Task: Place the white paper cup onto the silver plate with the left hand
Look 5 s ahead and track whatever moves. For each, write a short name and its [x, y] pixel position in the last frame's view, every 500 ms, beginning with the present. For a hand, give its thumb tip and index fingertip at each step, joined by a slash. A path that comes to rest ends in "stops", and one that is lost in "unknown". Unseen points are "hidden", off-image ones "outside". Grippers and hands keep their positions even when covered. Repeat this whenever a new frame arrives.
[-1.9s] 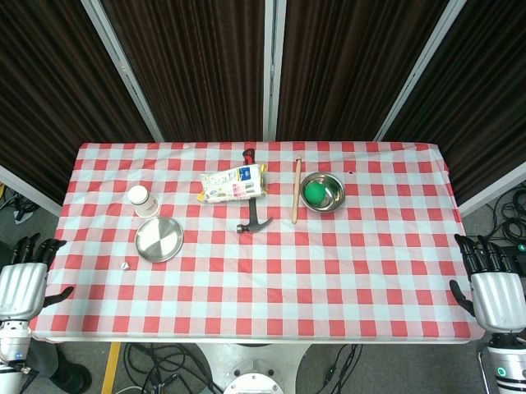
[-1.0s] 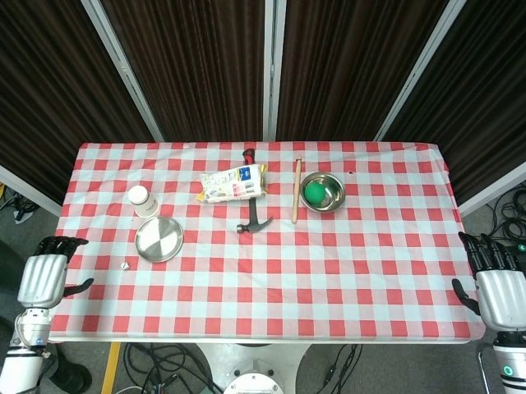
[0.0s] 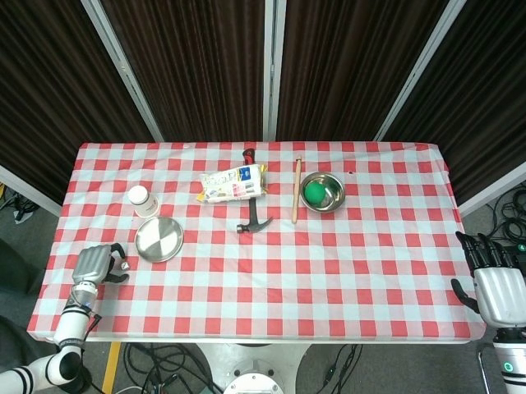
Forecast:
small white die: [125, 266] [125, 265] [128, 263] [148, 236] [153, 238] [154, 238] [154, 238] [154, 238] [154, 238] [154, 238] hidden
white paper cup: [143, 202] [143, 202] [143, 202] [143, 202] [143, 202] [143, 202] [143, 202] [143, 202] [143, 200] [154, 214] [156, 228]
left robot hand: [128, 276]/[124, 257] [128, 273]/[125, 260] [130, 267]/[128, 258] [150, 241]/[147, 232] [152, 241]/[153, 221] [133, 215]/[130, 190] [139, 208]/[132, 179] [145, 208]/[137, 181] [145, 204]/[138, 183] [155, 218]/[151, 197] [157, 233]/[154, 212]
right robot hand: [454, 280]/[457, 232] [454, 280]/[457, 233] [454, 281]/[456, 234] [459, 282]/[463, 236] [459, 280]/[462, 234] [462, 281]/[467, 233] [465, 282]/[469, 235] [464, 282]/[468, 235] [463, 280]/[467, 233] stops

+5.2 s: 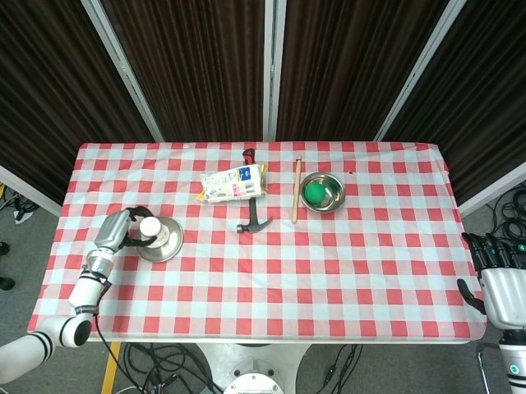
white paper cup: [154, 232] [159, 237] [152, 231] [160, 239] [156, 233] [155, 233] [162, 241] [161, 240] [151, 229] [137, 212] [130, 204]
left robot hand: [156, 237]/[153, 217] [161, 243]/[158, 222] [154, 236]/[150, 215] [164, 247]/[162, 226] [157, 238]/[153, 218] [157, 239]/[153, 218] [166, 250]/[164, 228] [167, 250]/[164, 227] [153, 234]/[148, 213] [140, 218]/[133, 196] [134, 209]/[127, 190]

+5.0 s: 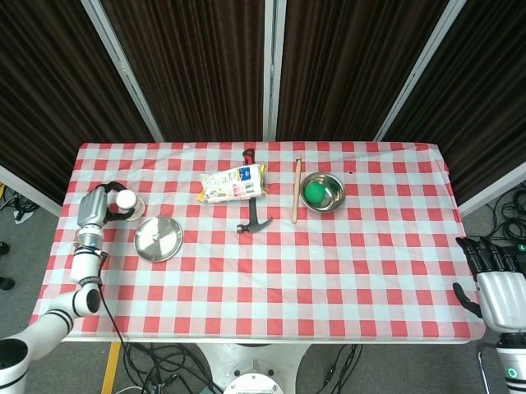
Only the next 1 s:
left robot hand: [134, 209]/[127, 190] [107, 218]/[90, 178] [67, 286]/[54, 247]
right robot hand: [455, 284]/[457, 238] [465, 282]/[468, 236] [458, 289]/[464, 242]

